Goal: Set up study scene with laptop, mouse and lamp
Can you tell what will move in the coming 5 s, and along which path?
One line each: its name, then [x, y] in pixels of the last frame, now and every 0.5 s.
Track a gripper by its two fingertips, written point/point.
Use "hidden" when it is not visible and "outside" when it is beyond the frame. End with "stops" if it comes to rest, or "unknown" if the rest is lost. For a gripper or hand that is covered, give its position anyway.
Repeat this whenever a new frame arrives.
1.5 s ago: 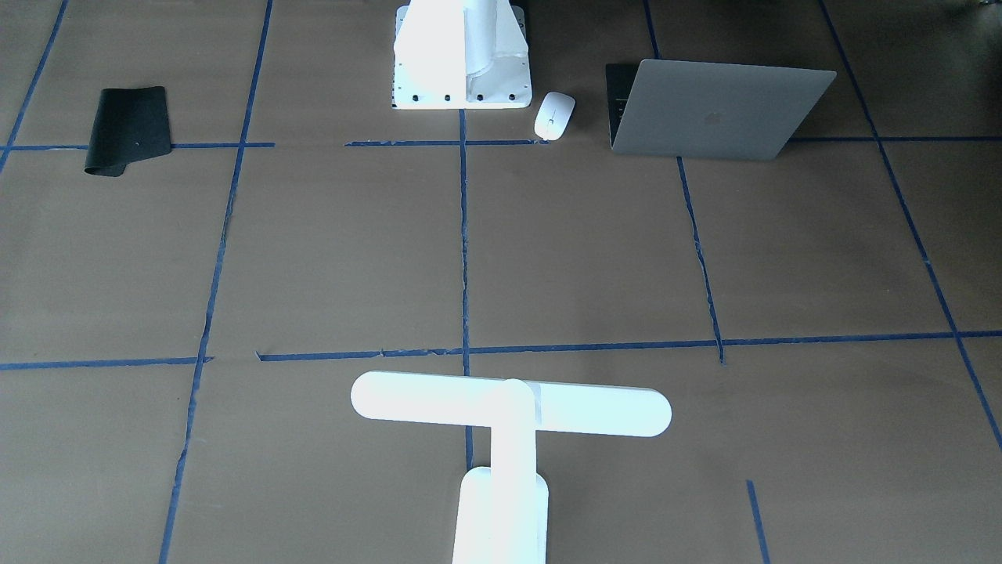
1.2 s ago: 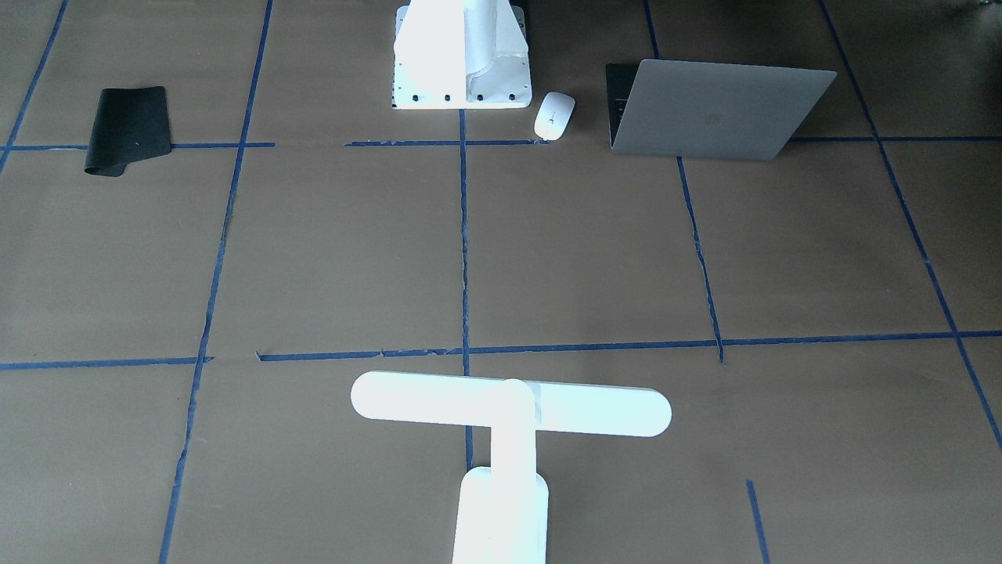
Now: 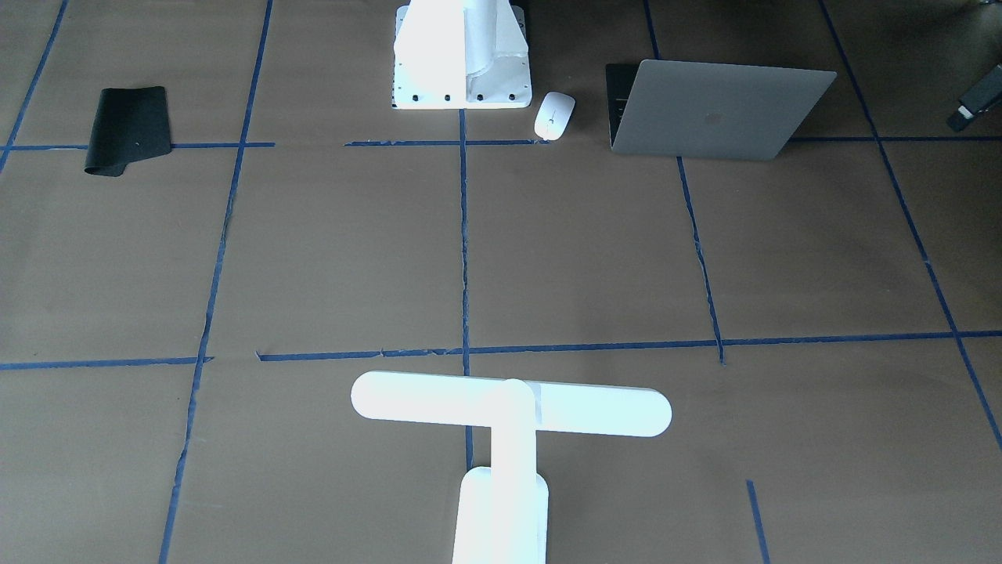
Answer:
grey laptop: [709, 110] [709, 110] [709, 110] [709, 110] [709, 110] [709, 110] [709, 110] [709, 110] [713, 106] [723, 104] [736, 124]
robot's left gripper: outside/[957, 129] [912, 74]/[880, 105] [845, 55]/[831, 96] [782, 54]/[776, 96] [760, 31]/[757, 74] [746, 37]/[743, 80] [729, 53]/[726, 95] [726, 50]/[721, 92] [733, 59]/[732, 92] [761, 84]/[761, 86] [807, 96]/[808, 99]

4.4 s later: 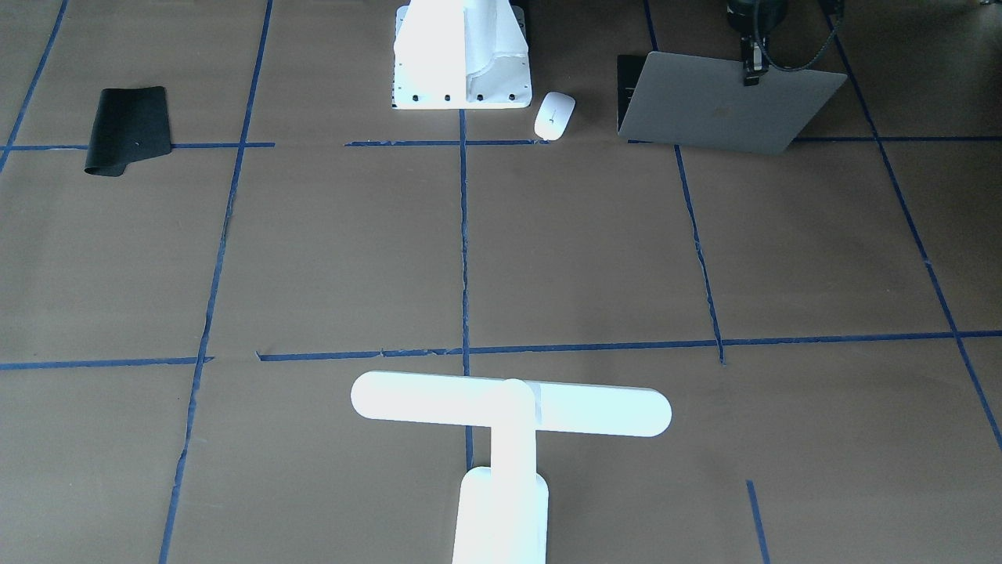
grey laptop: [719, 102] [737, 110] [730, 167] [724, 225] [698, 270] [628, 281] [558, 292] [505, 300] [496, 299] [487, 298] [484, 298]
robot's left gripper: [751, 82]/[751, 84] [795, 92]/[795, 94] [817, 138]/[818, 141] [791, 220]/[791, 223] [729, 254]/[730, 257] [623, 269]/[624, 272] [558, 280]/[559, 284] [518, 296]/[518, 299] [499, 288]/[499, 291] [502, 288]/[503, 293] [502, 270]/[507, 307]

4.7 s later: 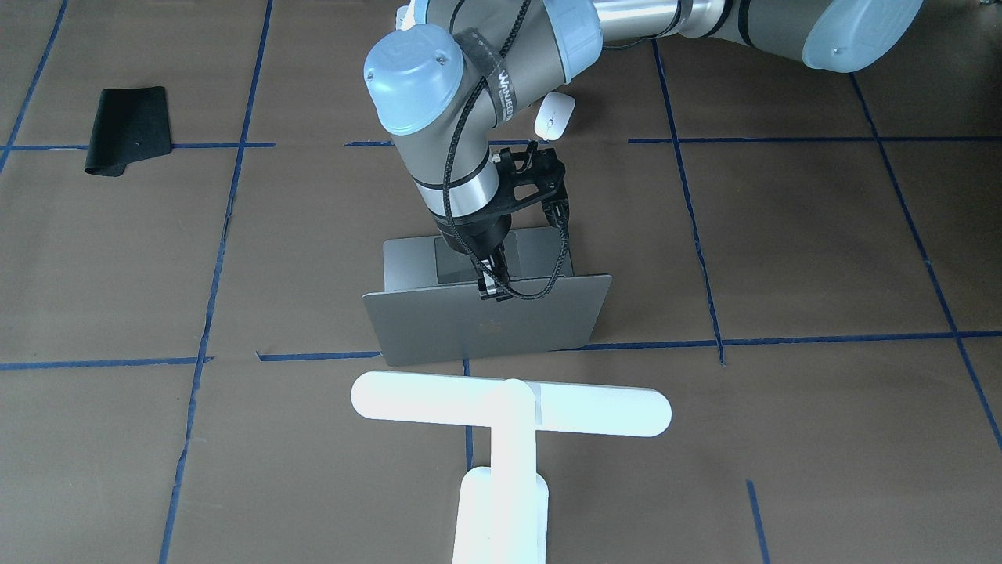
robot's left gripper: [503, 285]/[505, 296] [499, 260]/[505, 309] [501, 245]/[506, 301] [564, 169]/[553, 220] [612, 111]/[580, 149] [619, 86]/[576, 116] [616, 66]/[569, 90] [610, 62]/[563, 85] stops
robot's right gripper: outside outside outside outside outside [11, 173]/outside [88, 146]/[35, 146] [104, 121]/[52, 120] [116, 118]/[64, 116] stops

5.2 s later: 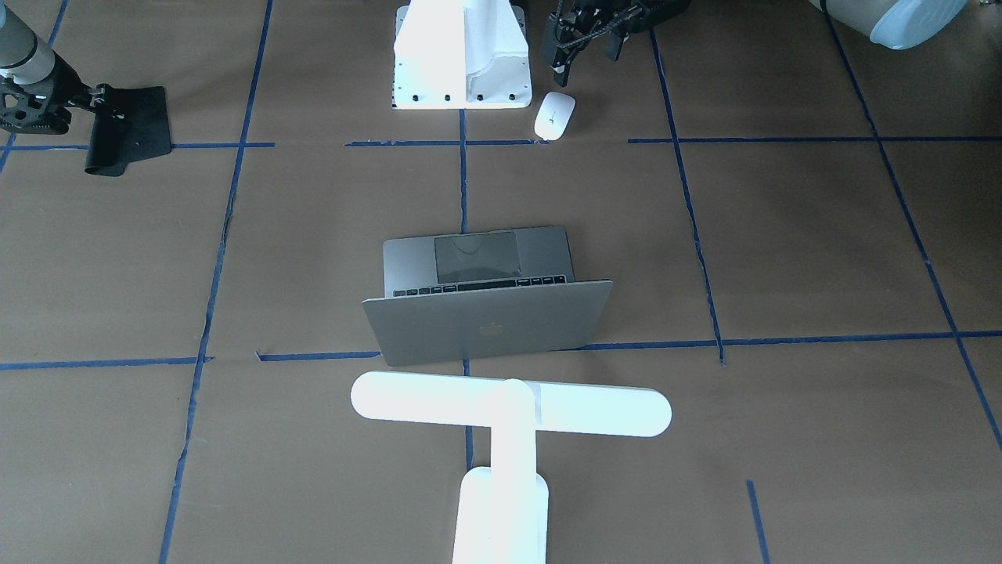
black mouse pad: [128, 128] [124, 128] [120, 128] [121, 130] [153, 148] [203, 174] [260, 196] [318, 259] [340, 293] stops
robot's right gripper: [119, 118]/[68, 115] [117, 120]/[79, 118] [113, 121]/[87, 120] [103, 122]/[103, 122] [119, 132]/[118, 132] [183, 159]/[183, 159] [261, 192]/[260, 192] [317, 252]/[316, 252] [323, 278]/[322, 278] [332, 284]/[306, 288] [318, 278]/[265, 283]

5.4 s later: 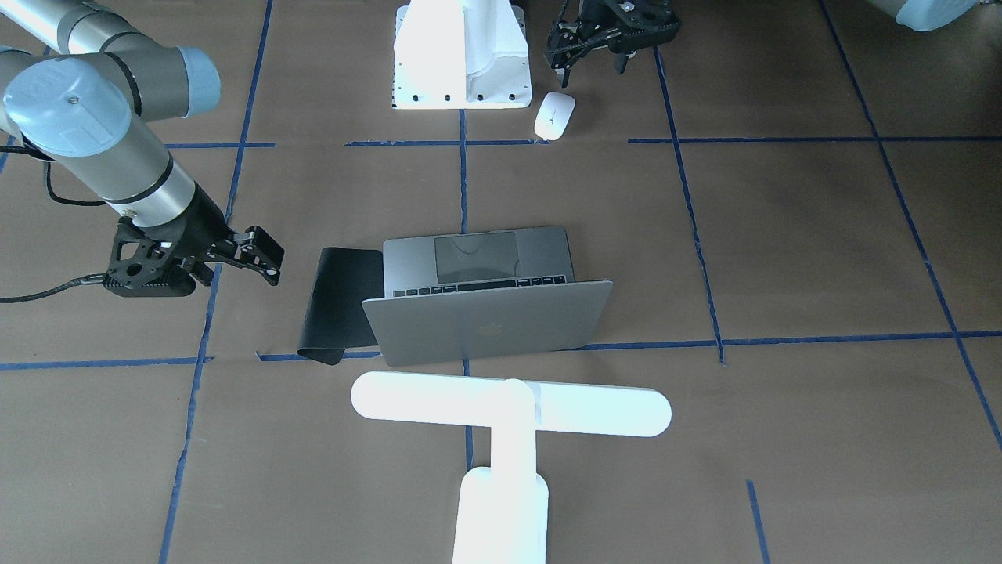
white computer mouse: [554, 116] [554, 116] [554, 116] [554, 116] [554, 116] [554, 116] [554, 116] [554, 116] [554, 116] [558, 118] [567, 135]
robot's left gripper: [615, 73]/[563, 85] [594, 89]/[545, 95] [583, 97]/[536, 101] [577, 105]/[531, 108] [576, 108]/[531, 112] [573, 115]/[528, 118] [575, 116]/[530, 120] [577, 117]/[532, 122] [573, 119]/[535, 123] [569, 122]/[539, 125] [578, 147]/[547, 151]
robot's right gripper: [274, 279]/[214, 279] [177, 265]/[102, 270] [66, 253]/outside [29, 249]/outside [28, 248]/outside [28, 248]/outside [28, 248]/outside [28, 248]/outside [29, 248]/outside [28, 248]/outside [19, 244]/outside

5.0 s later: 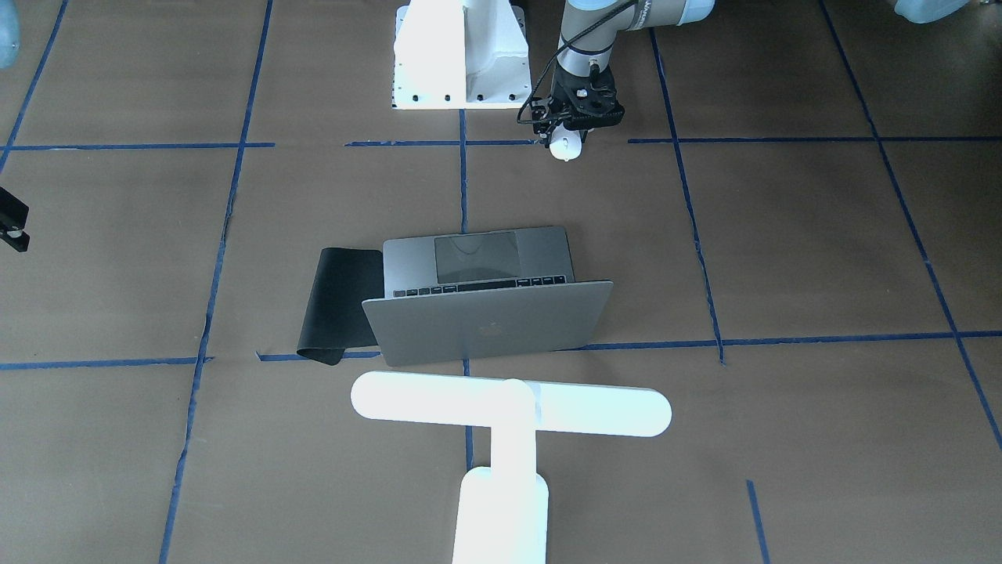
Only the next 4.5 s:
white computer mouse: [568, 136] [513, 160] [436, 186] [374, 218] [341, 246] [344, 262] [348, 277] [349, 288] stops
robot's left gripper: [578, 150]/[546, 153] [536, 168]/[501, 169] [455, 191]/[419, 191] [387, 231]/[348, 232] [349, 268]/[310, 268] [356, 281]/[317, 282] [365, 286]/[327, 288] [378, 292]/[320, 295] [417, 281]/[358, 284] [512, 214]/[456, 214]
robot's right gripper: [17, 243]/outside outside outside outside outside outside outside outside outside outside

